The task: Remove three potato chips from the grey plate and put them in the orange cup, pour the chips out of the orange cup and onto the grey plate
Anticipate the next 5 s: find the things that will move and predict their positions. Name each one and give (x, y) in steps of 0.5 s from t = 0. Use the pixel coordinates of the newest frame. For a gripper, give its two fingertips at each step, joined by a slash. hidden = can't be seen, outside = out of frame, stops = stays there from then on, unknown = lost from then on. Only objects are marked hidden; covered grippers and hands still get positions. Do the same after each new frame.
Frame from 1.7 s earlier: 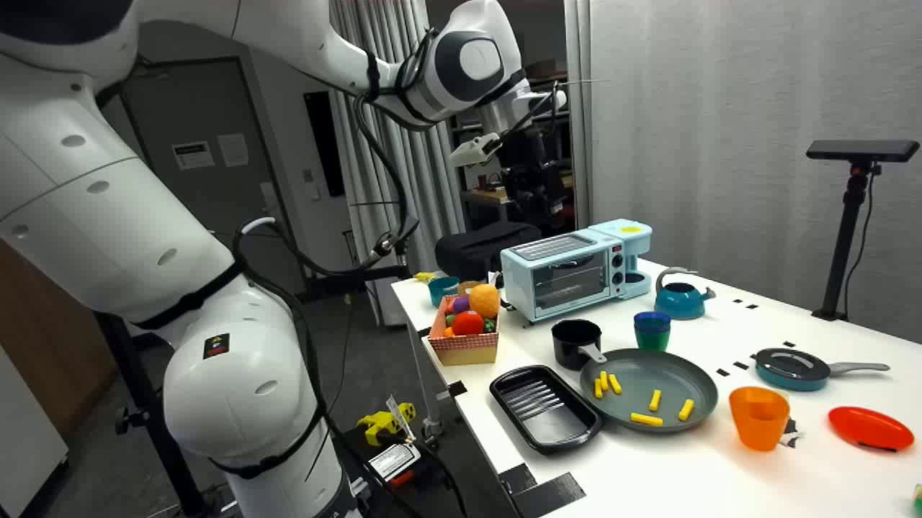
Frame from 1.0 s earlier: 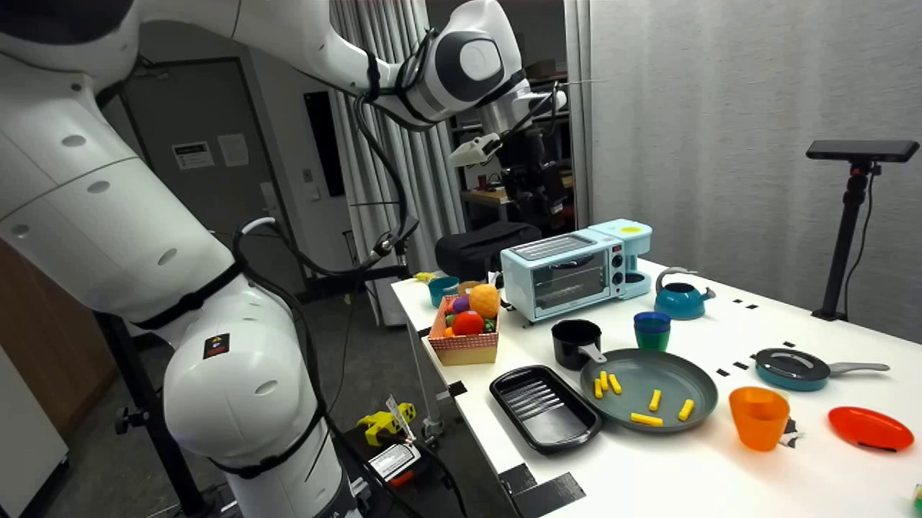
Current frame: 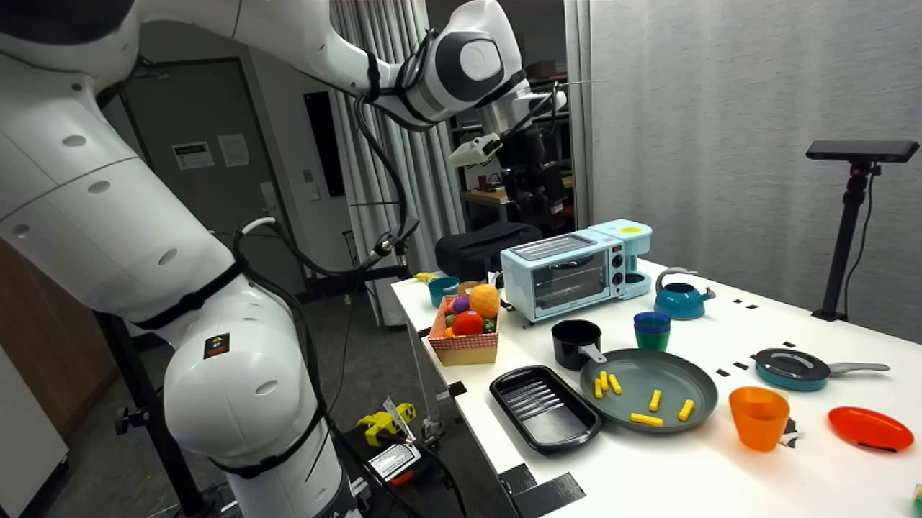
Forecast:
gripper: (560, 224)/(533, 220) (565, 230)/(537, 226) (592, 262)/(561, 255) (621, 309)/(584, 296) (632, 318)/(595, 305) (631, 319)/(594, 306) (624, 344)/(585, 331) (630, 370)/(587, 357) (638, 379)/(593, 369) (631, 377)/(587, 370) (628, 378)/(585, 373)

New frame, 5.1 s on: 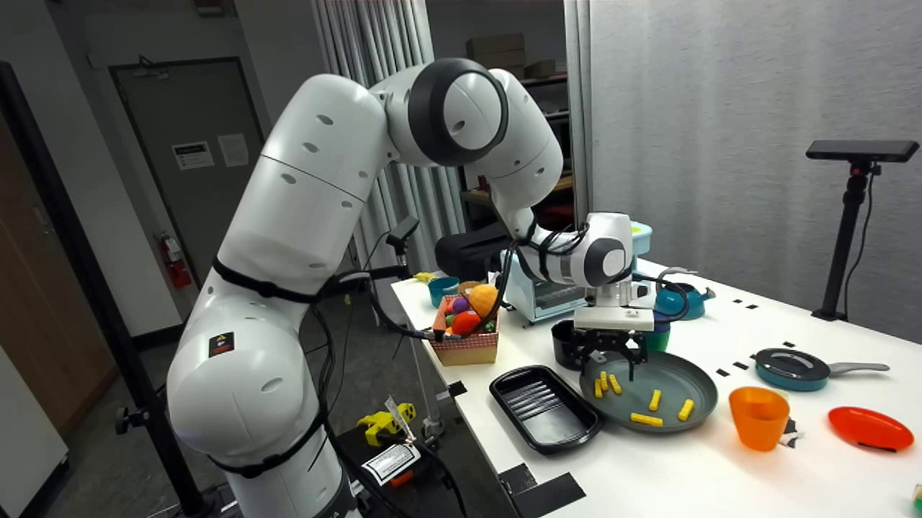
yellow potato chip: (598, 388) (598, 388) (599, 387) (599, 386) (598, 389) (599, 392) (605, 393) (613, 393) (648, 377) (683, 377) (721, 383)
yellow potato chip: (604, 380) (604, 380) (609, 381) (612, 382) (609, 383) (609, 384) (612, 386) (620, 386) (655, 371) (691, 371) (731, 379)
yellow potato chip: (615, 383) (615, 383) (618, 384) (619, 385) (616, 386) (615, 387) (616, 384) (625, 384) (660, 368) (698, 368) (738, 378)
gripper: (629, 378)/(586, 374) (636, 379)/(593, 379) (652, 365)/(610, 368) (643, 378)/(601, 378) (636, 388)/(594, 387) (627, 392)/(597, 390) (620, 392)/(602, 390) (629, 393)/(610, 390) (667, 378)/(646, 375) (706, 374)/(683, 370) (749, 387)/(724, 381)

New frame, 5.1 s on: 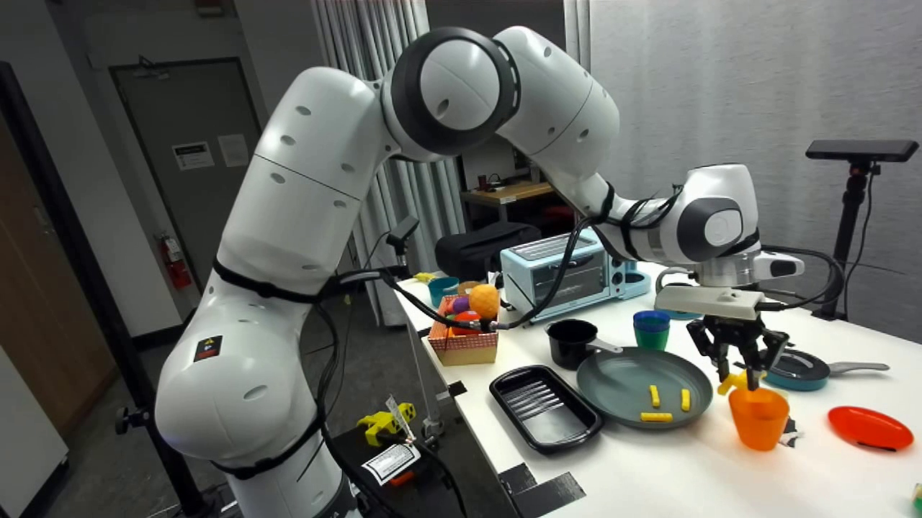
orange cup: (759, 417) (759, 417) (759, 417) (759, 417) (759, 417) (759, 417) (759, 417) (757, 416) (756, 415) (747, 389) (716, 348)
yellow potato chip: (726, 384) (744, 391) hidden hidden hidden hidden hidden hidden hidden hidden hidden
gripper: (753, 388)/(728, 382) (774, 393)/(748, 386) (789, 396)/(738, 381) (789, 394)/(730, 378) (787, 399)/(729, 382) (787, 400)/(729, 383) (790, 411)/(731, 393) (785, 427)/(726, 407) (776, 437)/(730, 420) (774, 418)/(730, 404) (745, 353)/(705, 346)

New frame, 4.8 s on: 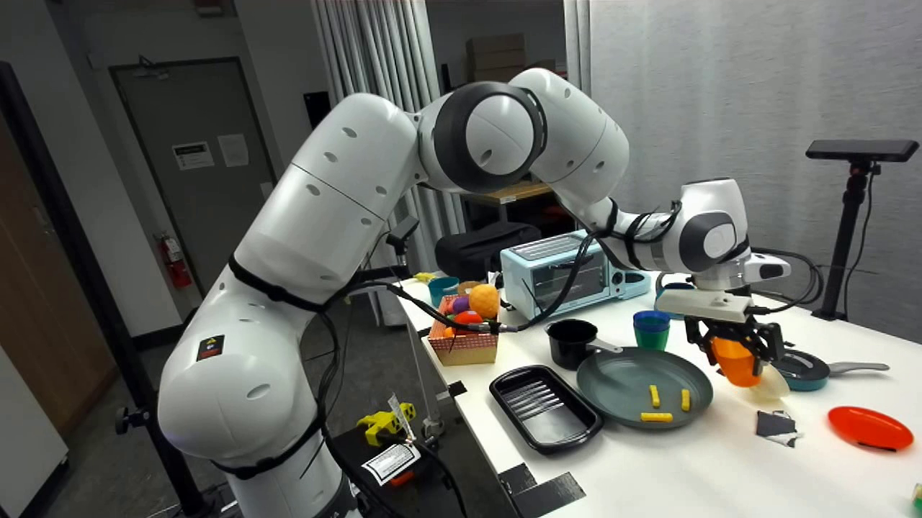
orange cup: (736, 357) (686, 335) (655, 313) (653, 291) (652, 269) (648, 257) (659, 235) (672, 211) (679, 200) (684, 199) (700, 210)
yellow potato chip: hidden hidden hidden hidden hidden hidden hidden hidden (652, 267) (628, 349) (614, 399)
yellow potato chip: hidden hidden hidden hidden hidden hidden hidden hidden (664, 256) (652, 333) (645, 378)
yellow potato chip: hidden hidden hidden hidden hidden hidden hidden hidden (677, 252) (679, 336) (680, 386)
yellow potato chip: (657, 417) (657, 417) (657, 417) (657, 417) (657, 417) (657, 417) (657, 417) (657, 417) (652, 415) (641, 409) (633, 406)
gripper: (759, 378)/(718, 368) (712, 334)/(675, 330) (669, 332)/(634, 329) (676, 310)/(642, 310) (675, 276)/(642, 280) (669, 260)/(637, 266) (681, 234)/(649, 243) (692, 209)/(660, 219) (698, 196)/(666, 207) (703, 194)/(670, 204) (714, 214)/(680, 221)

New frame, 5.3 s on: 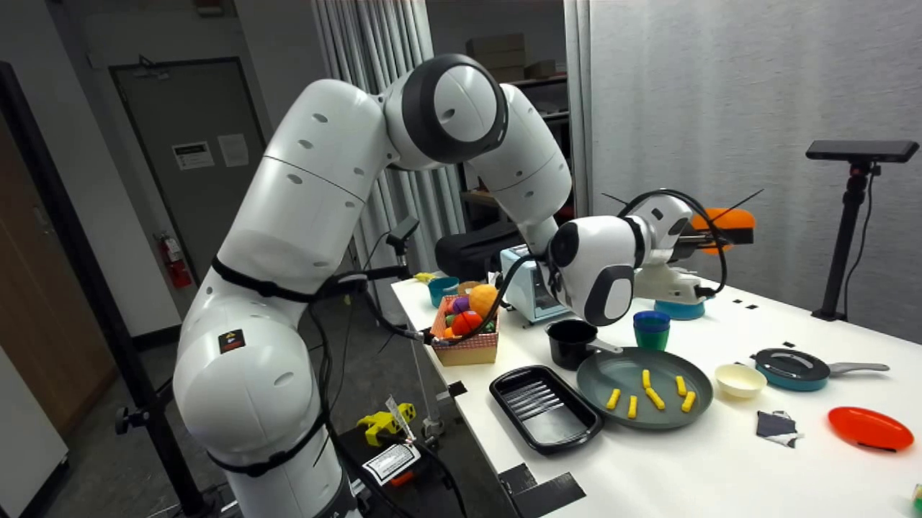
orange cup: (722, 230) (789, 254) (819, 314) (790, 357) (747, 370) (731, 385) (728, 399) (731, 407) stops
gripper: (746, 235)/(711, 238) (818, 257)/(777, 255) (858, 335)/(811, 326) (816, 381)/(771, 372) (764, 388)/(724, 374) (747, 405)/(708, 387) (746, 416)/(705, 398) (758, 419)/(705, 396) (765, 391)/(710, 370) (742, 328)/(688, 316) (704, 296)/(652, 288)

